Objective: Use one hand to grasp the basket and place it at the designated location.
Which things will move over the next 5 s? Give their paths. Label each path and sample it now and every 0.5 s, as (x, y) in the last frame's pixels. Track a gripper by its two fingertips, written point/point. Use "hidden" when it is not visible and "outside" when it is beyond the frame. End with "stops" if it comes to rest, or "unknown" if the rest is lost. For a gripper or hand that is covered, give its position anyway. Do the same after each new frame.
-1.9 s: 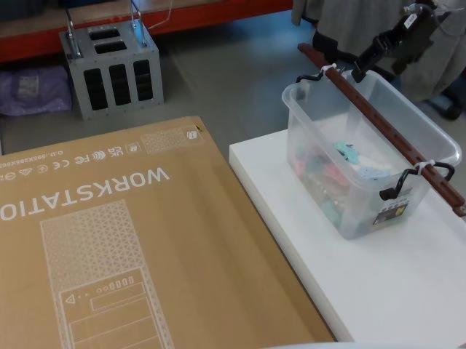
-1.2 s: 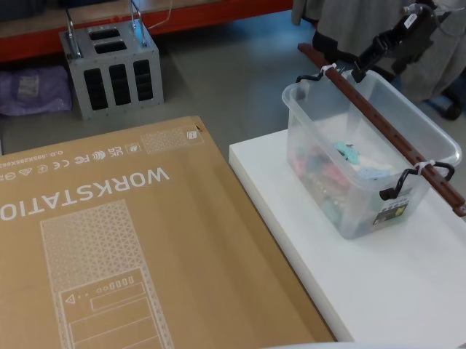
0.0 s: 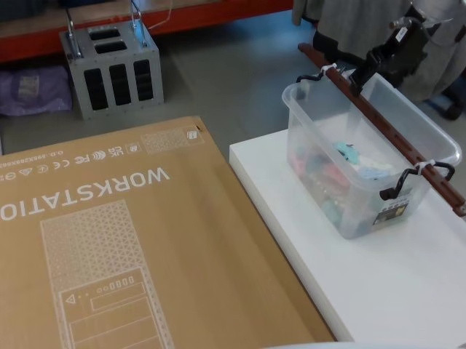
black two-finger gripper: (355, 93)/(394, 84) (353, 96)/(392, 87) (348, 103)/(388, 94) (343, 116)/(382, 107) (342, 133)/(379, 122) (345, 142)/(383, 131) (350, 146)/(386, 137) (358, 145)/(384, 138) (365, 142)/(379, 138) (369, 137)/(377, 135) (370, 133)/(377, 131)

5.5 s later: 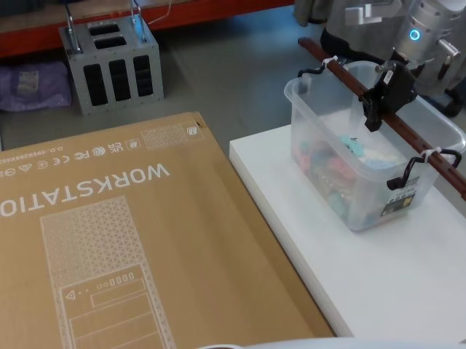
clear plastic basket with wooden handle: (374, 144) (372, 126) (370, 109) (362, 104) (352, 102) (329, 102) (309, 107) (296, 112) (284, 117) (267, 126) (248, 131)
black two-finger gripper: (371, 128)/(377, 126) (372, 112)/(378, 109) (373, 95)/(378, 93) (366, 89)/(371, 86) (356, 87)/(361, 84) (337, 86)/(341, 83) (319, 90)/(323, 86) (307, 95)/(310, 91) (294, 100)/(297, 96) (279, 108)/(282, 104) (261, 114)/(263, 109)

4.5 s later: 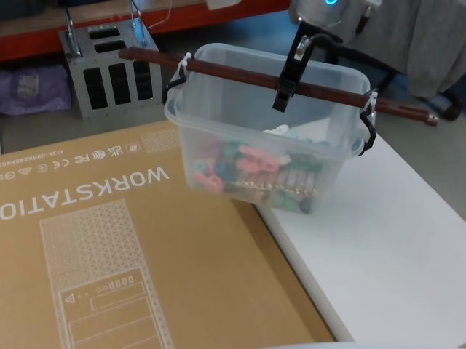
clear plastic basket with wooden handle: (267, 126) (248, 131) (226, 143) (214, 160) (202, 176) (191, 193) (182, 210) (171, 219) (165, 226) (161, 231) (157, 237)
black two-finger gripper: (279, 108)/(282, 104) (261, 114)/(263, 109) (238, 126)/(240, 121) (225, 138)/(226, 133) (212, 151)/(212, 145) (201, 165)/(201, 158) (194, 181)/(194, 174) (184, 193)/(184, 186) (177, 201)/(177, 193) (173, 208)/(173, 201) (171, 215)/(171, 208)

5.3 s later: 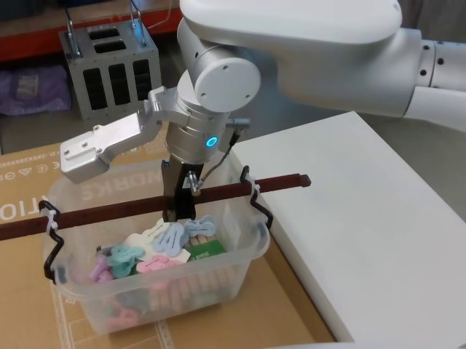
clear plastic basket with wooden handle: (155, 241) (156, 246) (159, 249) (161, 251) (162, 251) (161, 253) (161, 254) (161, 254) (160, 252) stops
black two-finger gripper: (170, 219)/(170, 212) (169, 225)/(169, 217) (171, 228)/(171, 220) (176, 234)/(171, 217) (182, 245)/(171, 211) (185, 257)/(170, 209) (183, 257)/(168, 208) (175, 244)/(161, 195) (167, 230)/(155, 181) (164, 210)/(154, 160) (167, 184)/(159, 132)

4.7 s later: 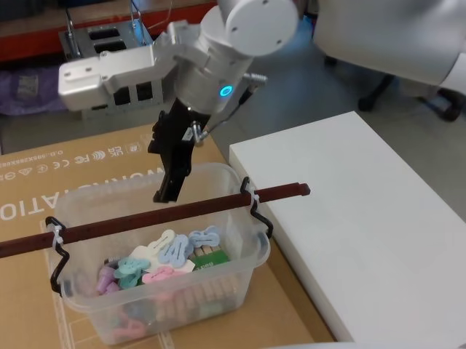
black two-finger gripper: (164, 200)/(154, 149) (170, 174)/(162, 122) (178, 159)/(170, 106) (180, 159)/(172, 106) (178, 164)/(169, 110) (169, 180)/(159, 127) (164, 192)/(152, 139) (161, 207)/(148, 155) (161, 226)/(147, 174) (165, 238)/(152, 188) (172, 247)/(159, 198)

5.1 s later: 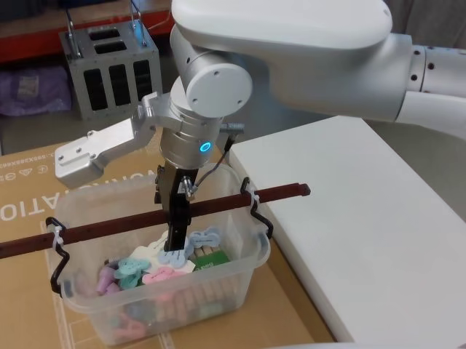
black two-finger gripper: (173, 249)/(161, 200) (174, 251)/(163, 203) (175, 253)/(164, 207) (175, 252)/(165, 205) (175, 249)/(166, 202) (174, 246)/(166, 199) (171, 243)/(163, 196) (169, 240)/(161, 197) (167, 234)/(162, 204) (167, 227)/(165, 213) (166, 225)/(165, 217)

